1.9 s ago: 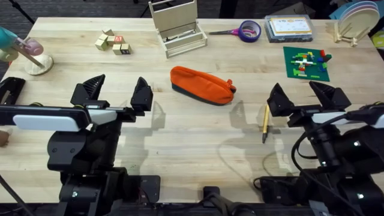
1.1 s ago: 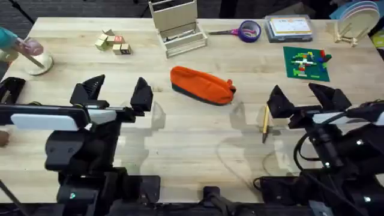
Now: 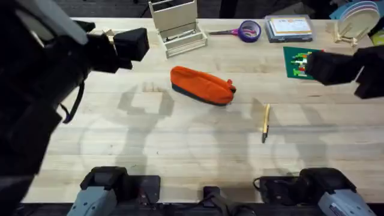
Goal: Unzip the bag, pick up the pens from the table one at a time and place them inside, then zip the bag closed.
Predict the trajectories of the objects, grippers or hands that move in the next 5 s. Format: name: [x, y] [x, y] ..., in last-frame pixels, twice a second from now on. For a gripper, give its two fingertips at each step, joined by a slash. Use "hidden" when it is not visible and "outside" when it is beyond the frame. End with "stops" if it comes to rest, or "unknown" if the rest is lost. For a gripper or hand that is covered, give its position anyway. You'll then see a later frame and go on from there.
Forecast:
robot's left gripper: [95, 23]/[136, 27] [118, 23]/[154, 35] [142, 29]/[167, 55] [156, 24]/[172, 53] [168, 37]/[178, 64] [185, 53]/[189, 78] [187, 56]/[190, 81] [187, 58]/[189, 83] [181, 57]/[185, 81] [183, 67]/[184, 73] [184, 71]/[184, 71]
robot's right gripper: [314, 52]/[361, 47] [318, 45]/[366, 41] [317, 46]/[365, 41] [317, 46]/[365, 41] [317, 46]/[365, 41] [317, 46]/[365, 41] [317, 46]/[365, 41] [317, 46]/[365, 41] [317, 46]/[365, 41] [317, 46]/[365, 41] [317, 46]/[362, 45]

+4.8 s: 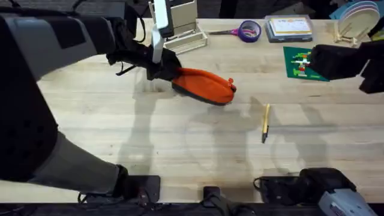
robot's right gripper: [317, 46]/[365, 41] [311, 46]/[349, 50] [284, 47]/[309, 59] [274, 50]/[297, 65] [258, 59]/[280, 73] [240, 62]/[262, 73] [236, 64]/[257, 75] [219, 72]/[240, 80] [220, 73]/[237, 80] [225, 76]/[229, 77] [228, 77]/[228, 77]

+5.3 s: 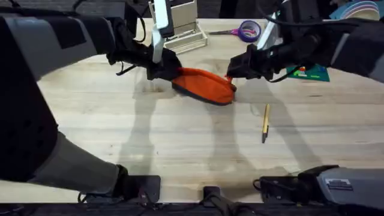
robot's right gripper: [229, 73]/[229, 73] [230, 69]/[230, 69] [208, 60]/[209, 60] [188, 57]/[188, 57] [196, 48]/[200, 49] [208, 56]/[238, 57] [205, 73]/[241, 65] [204, 66]/[238, 74] [200, 69]/[232, 81] [201, 76]/[231, 86] [197, 78]/[225, 87]

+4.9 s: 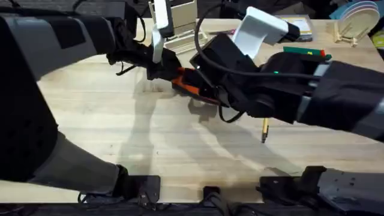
robot's right gripper: [197, 78]/[225, 87] [202, 78]/[224, 86] [212, 80]/[219, 82] [215, 81]/[215, 81] [208, 73]/[208, 73] [195, 68]/[195, 68] [187, 66]/[188, 66] [181, 65]/[181, 65] [170, 62]/[179, 59] [165, 58]/[194, 44] [188, 66]/[219, 49]

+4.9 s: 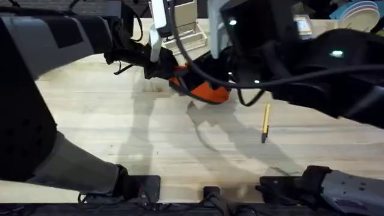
robot's left gripper: [181, 69]/[181, 69] [181, 58]/[185, 82] [180, 64]/[184, 87] [166, 58]/[173, 87] [162, 51]/[171, 84] stops
robot's right gripper: [185, 68]/[215, 51] [195, 67]/[226, 49] [201, 57]/[234, 41] [213, 55]/[245, 40] [224, 54]/[224, 54] [217, 69]/[217, 69] [211, 72]/[211, 72] [205, 76]/[205, 76] [200, 80]/[206, 74] [195, 87]/[214, 70] [205, 75]/[229, 57]

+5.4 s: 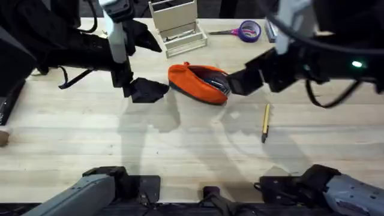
yellow pen with black tip: [266, 124] [266, 124] [266, 124] [266, 124] [266, 124] [266, 124] [266, 124] [266, 123] [266, 113] [262, 78] [242, 67]
robot's right gripper: [234, 76]/[266, 59] [269, 84]/[310, 80] [282, 85]/[321, 91] [266, 95]/[299, 102] [258, 101]/[289, 107] [259, 105]/[287, 114] [257, 107]/[283, 117] [268, 111]/[273, 113] [269, 107]/[269, 107] [270, 61]/[270, 61] [234, 51]/[235, 51]

